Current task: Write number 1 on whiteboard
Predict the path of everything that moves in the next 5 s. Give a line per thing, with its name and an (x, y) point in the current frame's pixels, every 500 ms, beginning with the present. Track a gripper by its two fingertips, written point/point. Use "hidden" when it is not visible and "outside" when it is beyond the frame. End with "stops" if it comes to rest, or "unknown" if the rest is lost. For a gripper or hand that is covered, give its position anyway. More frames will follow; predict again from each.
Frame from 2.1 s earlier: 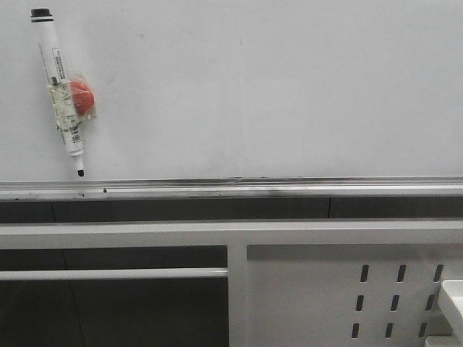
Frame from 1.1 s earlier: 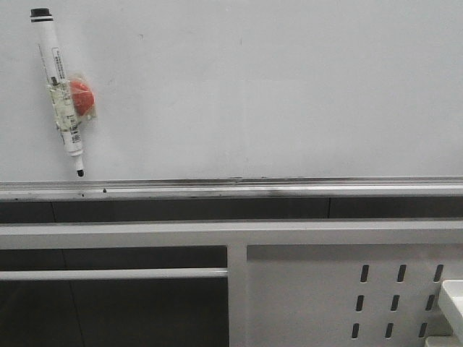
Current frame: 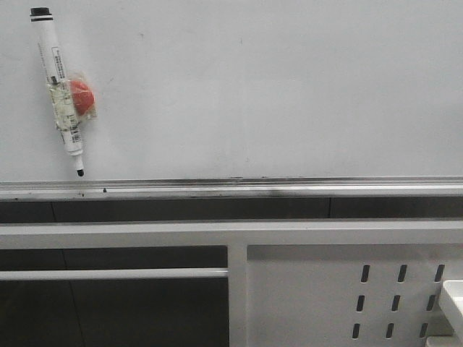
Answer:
white marker with taped red magnet: (62, 93) (62, 93) (62, 93) (62, 93) (62, 93) (62, 93) (61, 92) (72, 99) (141, 140) (202, 182) (198, 152)
left gripper: outside outside outside outside (51, 189)/(9, 179) (89, 172)/(15, 155) (103, 145)/(40, 131) (109, 152)/(82, 146) (162, 204)/(138, 191) (189, 245)/(172, 217) (180, 204)/(165, 173)
right gripper: outside outside outside outside outside outside outside outside outside (316, 116)/(366, 108) (183, 134)/(258, 120)

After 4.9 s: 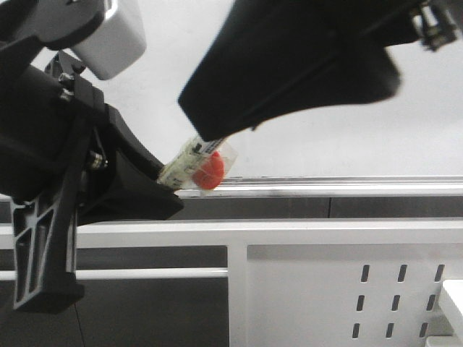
white marker with taped red magnet: (198, 152) (198, 151) (194, 150) (188, 144) (238, 103) (329, 47) (336, 7) (289, 4) (284, 3) (278, 77) (257, 124)
left gripper: (180, 205)/(166, 173) (180, 204)/(165, 173) (179, 203)/(164, 171) (180, 202)/(161, 148) (102, 135)/(86, 88) (21, 82)/(14, 59) outside outside outside outside outside
right gripper: (192, 121)/(253, 108) (156, 170)/(273, 152) (175, 149)/(223, 141) (177, 133)/(198, 131) (235, 85)/(253, 87) (317, 52)/(333, 58) outside outside outside (280, 59)/(295, 64) (255, 104)/(273, 109)

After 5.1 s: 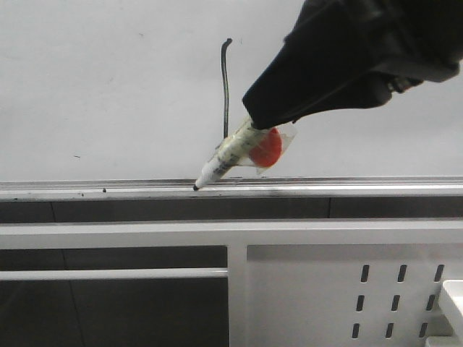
white marker with taped red magnet: (252, 133) (242, 80) (207, 64) (172, 48) (170, 49) (168, 50) (120, 63) (62, 78) (33, 91) (46, 90) (60, 88)
left gripper: outside (37, 123)/(14, 69) (96, 127)/(73, 82) (156, 130)/(132, 95) (155, 131)/(131, 99) (155, 132)/(130, 103) (117, 138)/(90, 118) (69, 145)/(41, 136) (49, 148)/(21, 142) (67, 145)/(40, 139) (85, 141)/(59, 136)
right gripper: (250, 114)/(269, 119) (240, 49)/(260, 54) (204, 36)/(226, 37) (168, 23)/(191, 20) (165, 24)/(188, 20) (161, 24)/(186, 19) outside outside outside outside outside

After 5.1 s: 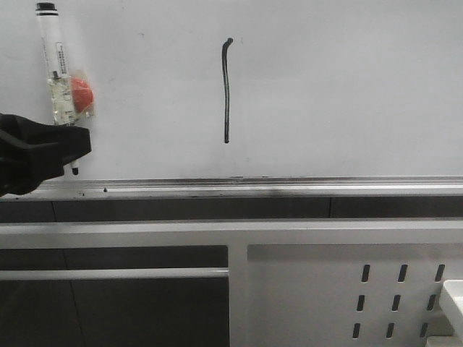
left gripper: (89, 140)/(63, 135) (99, 152)/(14, 135) (55, 157)/(2, 145) (39, 126)/(0, 117) (54, 87)/(0, 80) outside outside outside outside outside outside

